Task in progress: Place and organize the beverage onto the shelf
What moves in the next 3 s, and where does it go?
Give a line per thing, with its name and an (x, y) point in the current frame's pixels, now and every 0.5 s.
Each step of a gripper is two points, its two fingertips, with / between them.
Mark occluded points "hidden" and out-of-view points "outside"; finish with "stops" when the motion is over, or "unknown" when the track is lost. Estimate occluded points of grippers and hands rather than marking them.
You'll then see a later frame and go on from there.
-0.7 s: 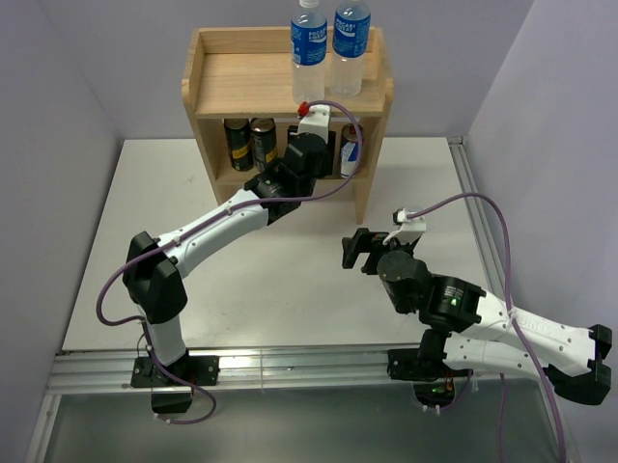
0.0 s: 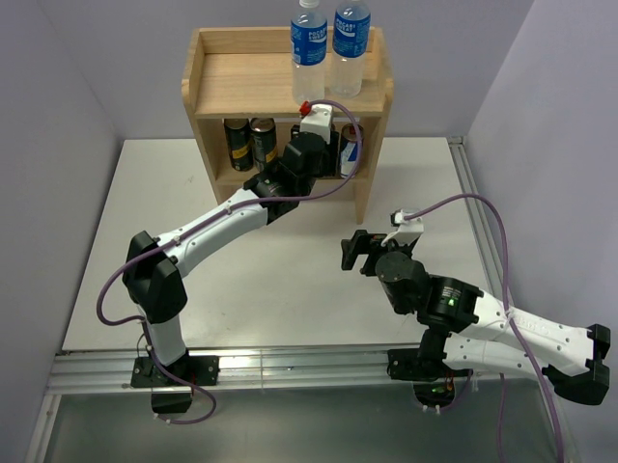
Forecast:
robot's left gripper: (314, 147)/(334, 151) (316, 148)/(338, 152) (313, 146)/(345, 152) (312, 151)/(343, 157) (307, 155)/(338, 161) (298, 165)/(330, 170) (256, 236)/(291, 241)
robot's right gripper: (344, 240)/(379, 240) (345, 240)/(380, 240) (345, 240)/(379, 240) (344, 240)/(379, 240) (343, 240)/(378, 240) (343, 240)/(378, 240) (348, 216)/(383, 211)

